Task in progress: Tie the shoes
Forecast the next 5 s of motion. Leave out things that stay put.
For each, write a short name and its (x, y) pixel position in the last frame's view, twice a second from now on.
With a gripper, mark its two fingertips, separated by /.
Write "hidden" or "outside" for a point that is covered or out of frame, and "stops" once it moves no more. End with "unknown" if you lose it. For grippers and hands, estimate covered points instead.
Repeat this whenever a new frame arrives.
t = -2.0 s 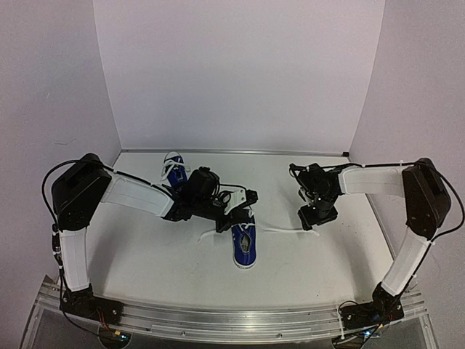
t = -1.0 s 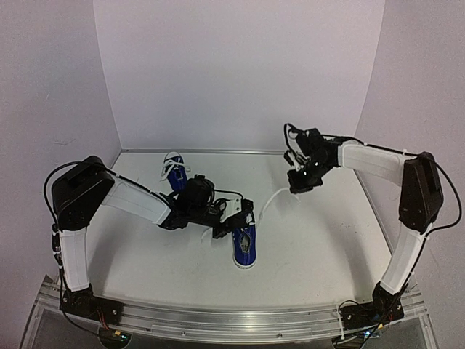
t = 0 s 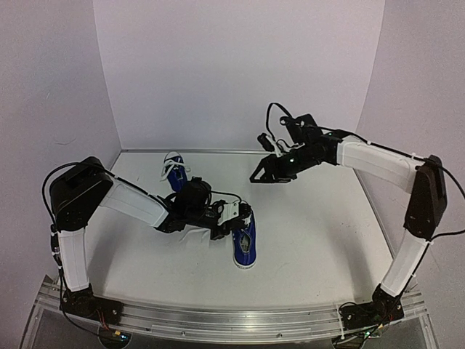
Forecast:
white shoelace: (219, 228) (219, 228) (221, 228) (223, 227) (223, 227) (223, 226) (221, 221) (226, 229) (236, 232) (236, 241) (235, 240)
left gripper: (241, 228)/(240, 224) (241, 228)/(240, 224) (237, 224)/(235, 220) (229, 218)/(226, 213) (209, 229)/(206, 222) (201, 228)/(200, 224) (195, 198)/(194, 196) (224, 232)/(222, 230) (267, 248)/(266, 246) (253, 267)/(253, 264) (243, 262)/(242, 259)
right gripper: (252, 182)/(250, 178) (250, 212)/(247, 206) (248, 220)/(245, 216) (246, 222)/(244, 218) (244, 220)/(243, 217) (244, 220)/(243, 217) (244, 220)/(243, 217) (245, 214)/(244, 211) stops

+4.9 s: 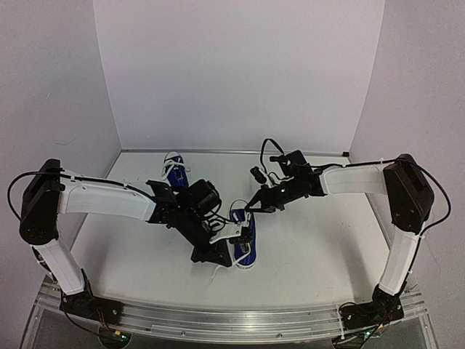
white shoelace: (232, 242) (241, 236) stops
left gripper: (231, 266)/(230, 264) (276, 249)/(275, 247) (261, 243)/(258, 237) (241, 234)/(236, 225) (223, 222)/(216, 211) (229, 224)/(223, 213) (232, 223)/(228, 211) (233, 218)/(229, 207) (234, 215)/(229, 206) (233, 212)/(232, 208) (230, 214)/(230, 211)
right gripper: (246, 211)/(245, 209) (246, 211)/(245, 209) (245, 211)/(244, 209) (239, 213)/(238, 210) (226, 217)/(225, 214) (222, 216)/(221, 213) (223, 212)/(222, 209) (224, 210)/(222, 207) (224, 209)/(222, 207) (226, 209)/(222, 204) (238, 208)/(234, 204)

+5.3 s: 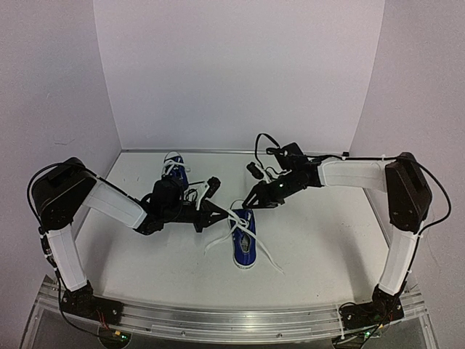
left gripper: (229, 215)/(228, 213) (229, 216)/(228, 213) (229, 217)/(228, 214) (228, 219)/(226, 216) (226, 223)/(223, 218) (226, 221)/(222, 209) (235, 226)/(232, 216) (239, 229)/(237, 220) (242, 230)/(241, 222) (245, 227)/(244, 221) (247, 223)/(245, 219)
right gripper: (246, 208)/(242, 205) (241, 215)/(238, 210) (241, 219)/(239, 215) (243, 220)/(241, 216) (246, 218)/(244, 215) stops

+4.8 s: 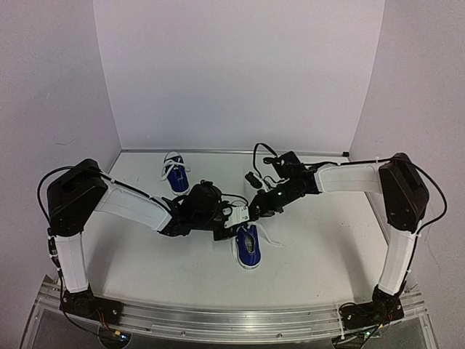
left gripper: (247, 225)/(245, 220) (246, 221)/(244, 217) (246, 220)/(243, 217) (245, 220)/(243, 217) (245, 221)/(243, 218) (244, 224)/(242, 221) (244, 224)/(242, 221) (241, 224)/(239, 219) (234, 224)/(231, 216) (231, 223)/(227, 218) (236, 222)/(232, 218)

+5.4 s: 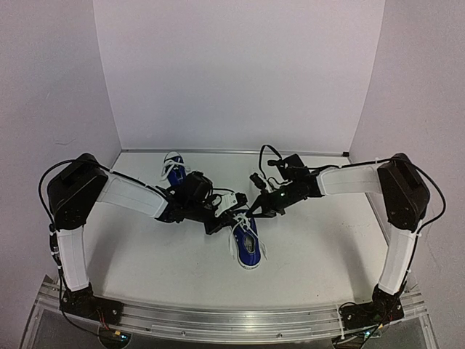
left gripper: (235, 220)/(233, 217) (231, 221)/(229, 218) (227, 223)/(226, 220) (224, 223)/(223, 220) (221, 225)/(218, 215) (219, 227)/(217, 216) (230, 235)/(229, 225) (233, 230)/(231, 225) (234, 229)/(232, 225) (234, 228)/(232, 225) (226, 229)/(225, 226)
right gripper: (247, 217)/(246, 214) (258, 221)/(257, 219) (267, 227)/(266, 224) (270, 232)/(268, 230) (265, 240)/(264, 237) (267, 224)/(265, 220) (268, 220)/(263, 217) (259, 230)/(256, 225) stops

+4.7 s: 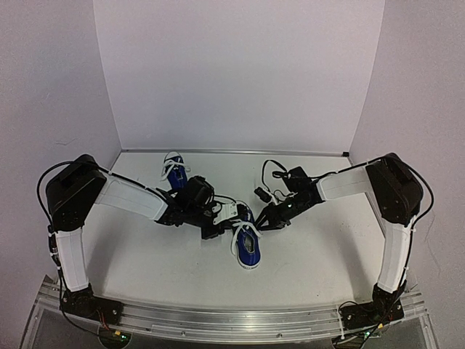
left gripper: (233, 228)/(232, 225) (222, 230)/(220, 227) (220, 235)/(218, 231) (226, 220)/(222, 217) (235, 220)/(231, 215) (240, 221)/(237, 215) (236, 227)/(234, 219) (235, 224)/(233, 220) (232, 221)/(231, 218) (228, 220)/(227, 217) (227, 221)/(225, 218)

